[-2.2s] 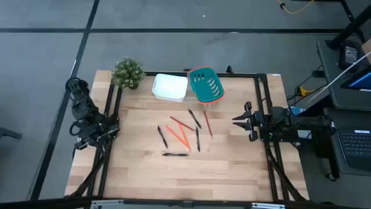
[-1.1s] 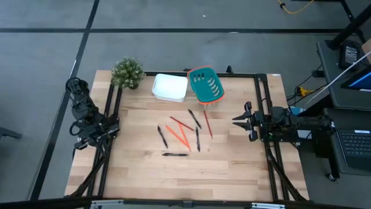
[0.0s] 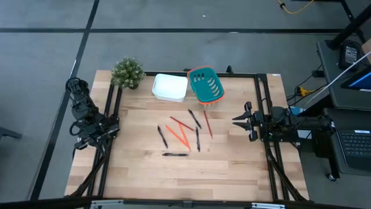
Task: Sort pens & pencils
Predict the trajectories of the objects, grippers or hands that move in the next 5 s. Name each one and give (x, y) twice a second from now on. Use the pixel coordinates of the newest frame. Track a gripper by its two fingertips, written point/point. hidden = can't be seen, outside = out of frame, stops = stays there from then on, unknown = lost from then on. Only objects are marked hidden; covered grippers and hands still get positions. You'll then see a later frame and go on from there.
robot's left gripper: (107, 155)/(105, 156) (107, 154)/(105, 155) (135, 134)/(135, 136) (145, 122)/(145, 123) (147, 113)/(147, 114) (147, 112)/(147, 114) (147, 111)/(147, 112) (147, 111)/(147, 112) (150, 108)/(150, 110) (162, 107)/(162, 109) (163, 106)/(164, 107)
robot's right gripper: (233, 123)/(233, 120) (233, 123)/(233, 120) (234, 123)/(233, 120) (234, 122)/(234, 119) (234, 122)/(234, 119) (234, 122)/(234, 119) (234, 122)/(233, 119) (234, 120)/(233, 117) (233, 114)/(233, 111) (220, 111)/(220, 107) (213, 109)/(214, 106)

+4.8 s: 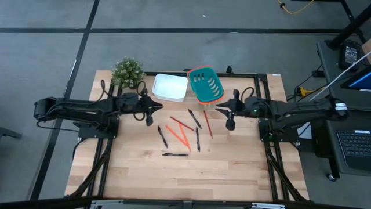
robot's right gripper: (215, 109)/(216, 106) (211, 111)/(212, 108) (205, 113)/(208, 106) (205, 116)/(210, 109) (205, 123)/(211, 117) (205, 126)/(211, 119) (202, 126)/(209, 120) (205, 126)/(212, 120) (204, 127)/(211, 122) (205, 127)/(209, 124) (206, 127)/(209, 125)

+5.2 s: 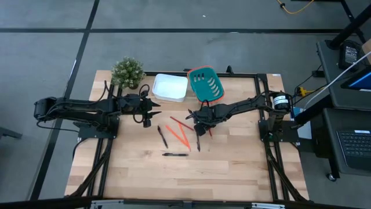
red pencil: (207, 123) (206, 124) (205, 123) (203, 120) (202, 113) (203, 104) (206, 93) (207, 86) (207, 84) stops
robot's right gripper: (206, 127)/(208, 125) (207, 127)/(208, 126) (206, 127)/(207, 126) (201, 123)/(202, 123) (200, 114)/(201, 114) (202, 106)/(202, 106) (203, 95)/(204, 94) (205, 88)/(206, 88) (207, 84)/(208, 83) stops

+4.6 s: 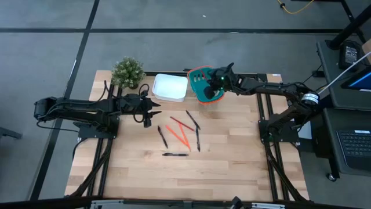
red pencil: (207, 82) (208, 83) (207, 85) (204, 87) (203, 88) stops
robot's left gripper: (161, 106)/(162, 112) (162, 106)/(162, 111) (162, 105)/(163, 111) (162, 106)/(163, 111) (162, 106)/(163, 111) (162, 106)/(163, 111) (162, 105)/(163, 111) (163, 107)/(164, 112) (164, 108)/(164, 113) (165, 115)/(165, 121) (171, 124)/(170, 129)
robot's right gripper: (207, 81)/(208, 81) (208, 83)/(209, 82) (208, 83)/(208, 83) (205, 85)/(205, 84) (204, 86)/(204, 85) (204, 87)/(205, 86) (204, 88)/(205, 86) (204, 83)/(206, 81) (202, 91)/(203, 88) (204, 109)/(204, 106) (204, 113)/(205, 110)

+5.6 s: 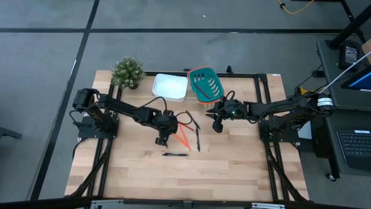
orange pencil: (177, 136) (177, 136) (177, 137) (177, 138) (176, 137) (175, 136) (175, 130) (179, 122) (182, 117) (184, 112) (187, 107)
robot's left gripper: (173, 129)/(171, 134) (172, 129)/(170, 134) (172, 130)/(171, 135) (171, 131)/(170, 136) (170, 135)/(170, 135) (171, 134)/(171, 135) (171, 128)/(171, 129) (176, 121)/(175, 121) (183, 113)/(183, 113) (188, 109)/(188, 109) (189, 108)/(189, 109)
robot's right gripper: (206, 115)/(206, 112) (205, 115)/(206, 112) (205, 115)/(206, 112) (205, 115)/(206, 112) (205, 115)/(206, 112) (205, 115)/(206, 112) (205, 115)/(206, 112) (207, 115)/(208, 112) (212, 111)/(213, 108) (208, 113)/(208, 109) (195, 113)/(196, 105)

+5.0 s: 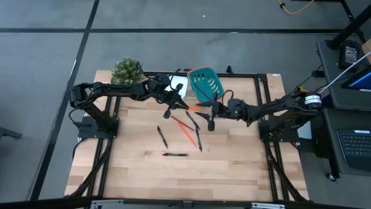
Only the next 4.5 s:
orange pencil: (187, 107) (187, 108) (189, 108) (190, 108) (192, 108) (192, 107) (198, 102) (205, 96) (211, 89) (217, 83)
robot's left gripper: (189, 108)/(189, 109) (189, 109)/(189, 109) (189, 109)/(189, 109) (189, 109)/(189, 109) (190, 105)/(189, 109) (186, 106)/(184, 110) (175, 107)/(173, 111) (173, 104)/(172, 109) (168, 100)/(167, 105) (167, 99)/(166, 103)
robot's right gripper: (195, 113)/(196, 105) (191, 111)/(191, 104) (191, 109)/(191, 107) (191, 107)/(191, 106) (191, 107)/(192, 106) (191, 107)/(192, 106) (193, 106)/(193, 105) (201, 99)/(201, 98) (207, 86)/(208, 85) (211, 81)/(212, 81)

